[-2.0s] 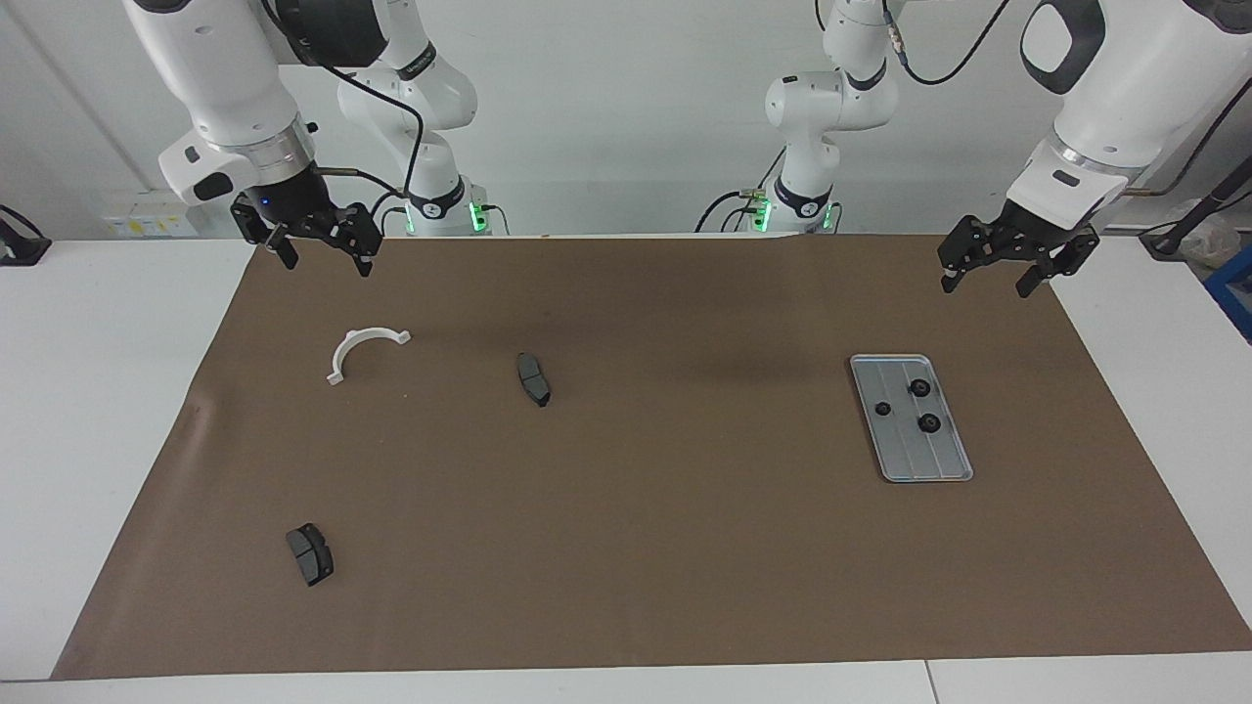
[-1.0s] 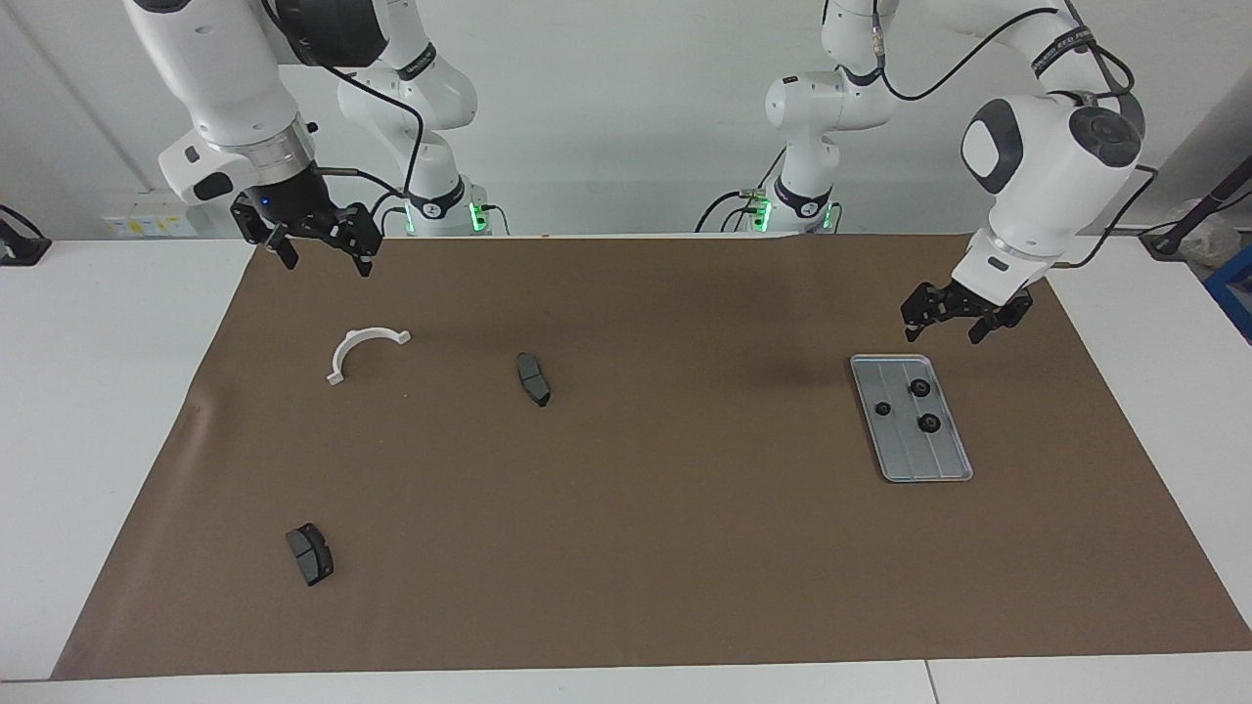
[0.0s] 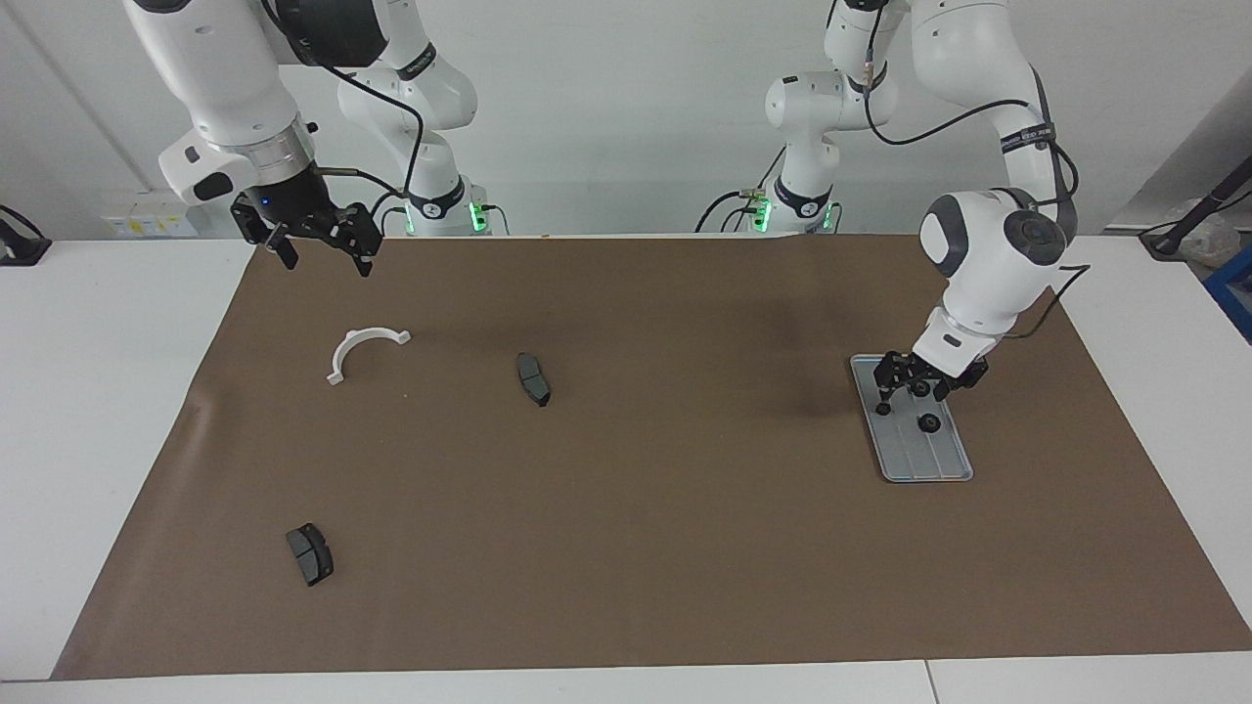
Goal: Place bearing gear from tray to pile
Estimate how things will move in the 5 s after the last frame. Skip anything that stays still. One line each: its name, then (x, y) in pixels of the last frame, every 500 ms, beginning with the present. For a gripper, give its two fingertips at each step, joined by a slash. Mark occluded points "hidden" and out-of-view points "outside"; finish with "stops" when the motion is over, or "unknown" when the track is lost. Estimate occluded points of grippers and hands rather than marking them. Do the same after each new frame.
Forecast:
small black bearing gear: (882, 409) (882, 409) (882, 409) (882, 409) (882, 409) (882, 409) (874, 410) (775, 401) (664, 393) (640, 403) (640, 403)
robot's left gripper: (884, 405)/(931, 405) (880, 412)/(910, 410) (878, 415)/(899, 413) (879, 416)/(897, 414) (880, 416)/(894, 415) (880, 416)/(893, 415) (882, 418)/(895, 417) (771, 406)/(784, 403) (655, 398)/(668, 395) (632, 408)/(651, 404) (661, 425)/(712, 413)

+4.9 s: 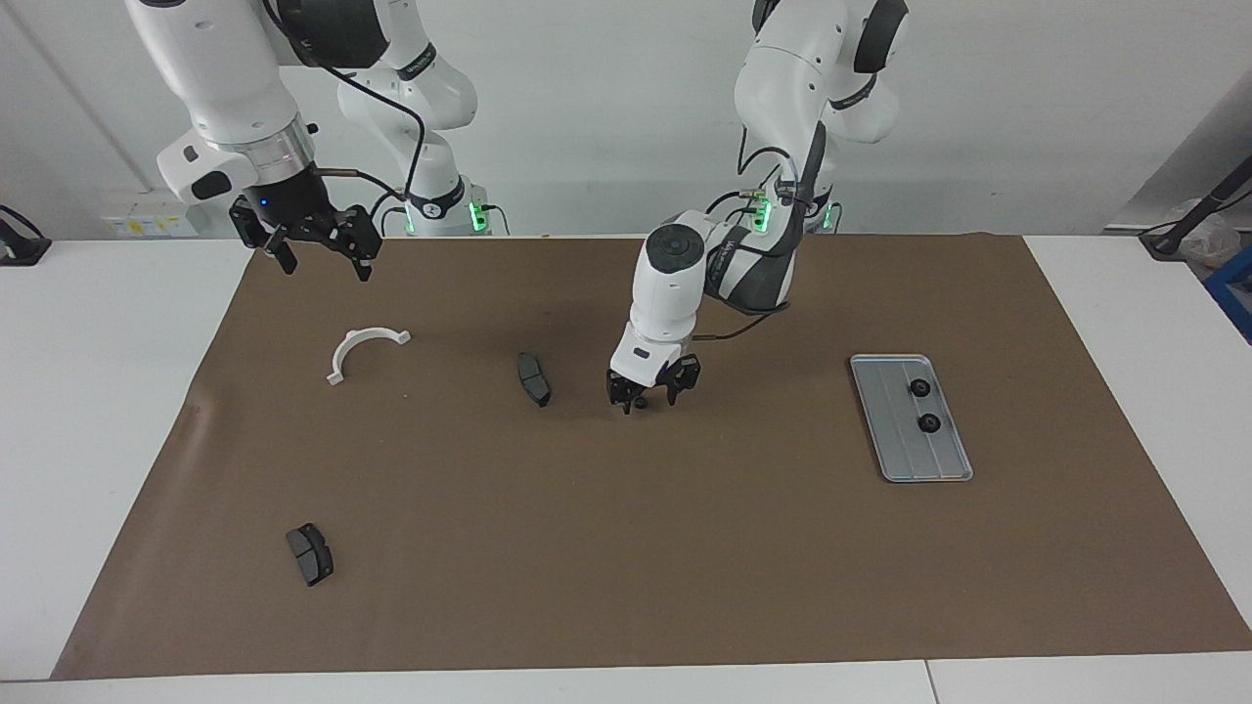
small black bearing gear: (640, 403) (640, 403) (640, 403) (640, 403) (640, 403) (640, 403) (640, 403) (640, 406) (622, 416) (543, 457) (463, 498)
black bearing gear: (929, 422) (929, 422) hidden (929, 422) (929, 422) (929, 422) (929, 422) (927, 422) (921, 426) (837, 430) (674, 402)
robot's left gripper: (647, 421)/(697, 408) (797, 446)/(851, 442) (898, 441)/(949, 448) (917, 430)/(961, 437) (913, 428)/(950, 432) (911, 427)/(943, 429) (914, 423)/(940, 425) (917, 422)/(936, 423) (916, 426)/(935, 427) (797, 434)/(816, 430) (655, 404)/(673, 399)
robot's right gripper: (299, 279)/(368, 285) (391, 321)/(458, 321) (521, 363)/(579, 363) (591, 375)/(645, 374) (611, 396)/(658, 394) (622, 407)/(660, 405) (628, 411)/(660, 409) (634, 413)/(646, 412) (609, 427)/(622, 427) (502, 479)/(516, 479) (450, 502)/(463, 502)

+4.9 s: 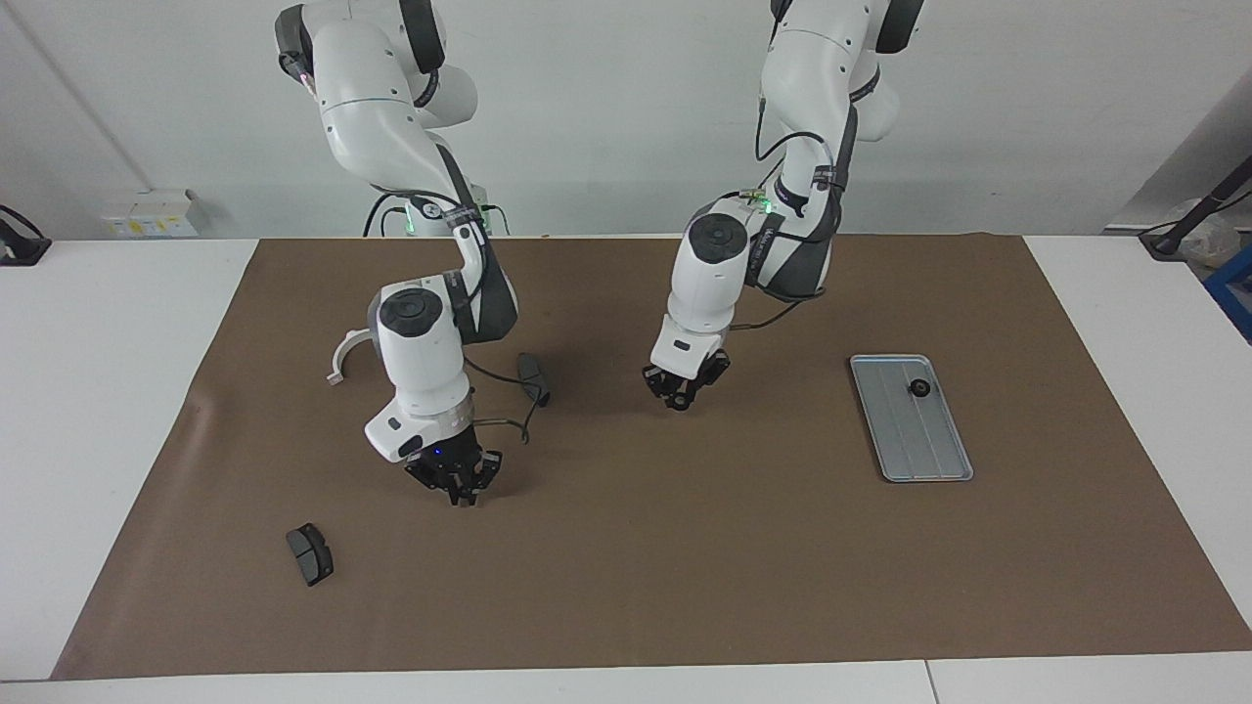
black bearing gear: (677, 401) (653, 407) (653, 407) (653, 407) (653, 407) (653, 407) (653, 407) (652, 407) (636, 414) (561, 413) (480, 389)
black bearing gear: (919, 387) (919, 387) (919, 387) (919, 387) (919, 387) (919, 387) (916, 387) (909, 390) (902, 396) (849, 395) (687, 385)
robot's left gripper: (662, 404)/(681, 400) (639, 408)/(663, 403) (715, 434)/(757, 422) (886, 417)/(930, 418) (909, 388)/(948, 391) (896, 387)/(932, 385) (900, 388)/(925, 386) (896, 391)/(914, 390) (897, 399)/(916, 398) (794, 398)/(813, 394) (662, 382)/(680, 377)
robot's right gripper: (452, 502)/(466, 502) (431, 500)/(471, 501) (450, 459)/(510, 459) (557, 418)/(615, 418) (621, 407)/(674, 405) (631, 409)/(680, 406) (635, 413)/(676, 410) (646, 414)/(665, 413) (602, 426)/(622, 426) (492, 415)/(513, 416) (472, 391)/(492, 392)

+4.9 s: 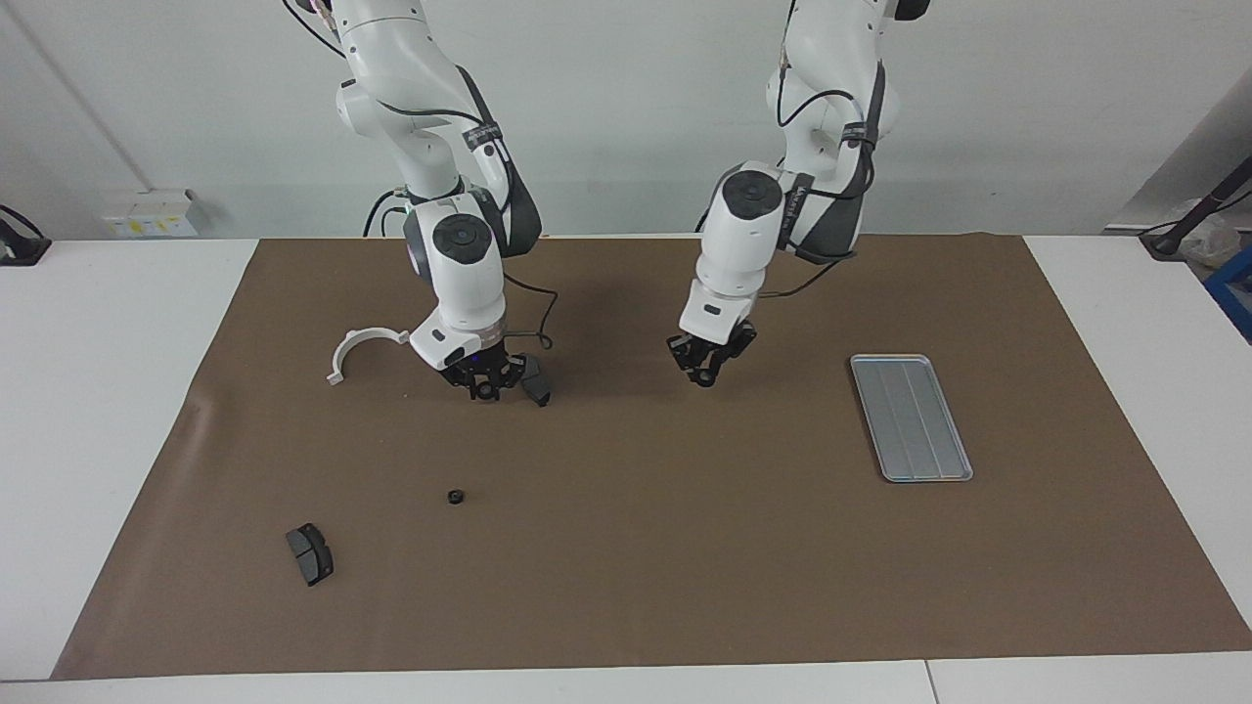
black bearing gear: (702, 377) (642, 407) (642, 413) (642, 413) (642, 413) (642, 413) (642, 413) (633, 418) (566, 423) (480, 422) (418, 419)
robot's left gripper: (692, 380)/(710, 375) (632, 409)/(650, 404) (623, 412)/(666, 399) (768, 408)/(819, 396) (939, 372)/(995, 372) (965, 299)/(1030, 301) (943, 250)/(1010, 254) (937, 263)/(1004, 266) (938, 267)/(1006, 270) (939, 268)/(1007, 272) (951, 268)/(1019, 270)
robot's right gripper: (475, 395)/(495, 396) (454, 388)/(474, 388) (437, 385)/(490, 386) (478, 387)/(532, 386) (586, 387)/(640, 385) (620, 412)/(672, 411) (623, 417)/(663, 416) (630, 421)/(649, 421) (570, 433)/(591, 435) (455, 426)/(477, 426) (404, 426)/(424, 424)

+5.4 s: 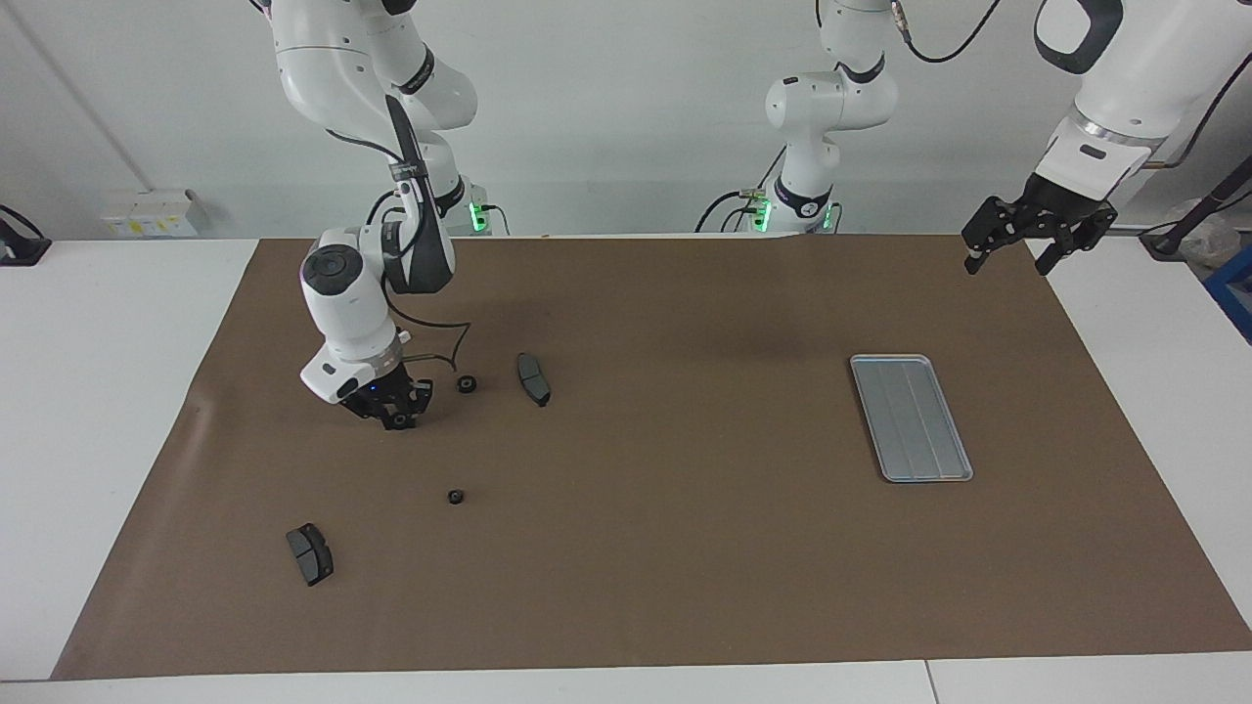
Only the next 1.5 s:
robot's right gripper: (385, 424)/(418, 422) (353, 402)/(413, 401) (314, 315)/(381, 318) (296, 264)/(366, 269)

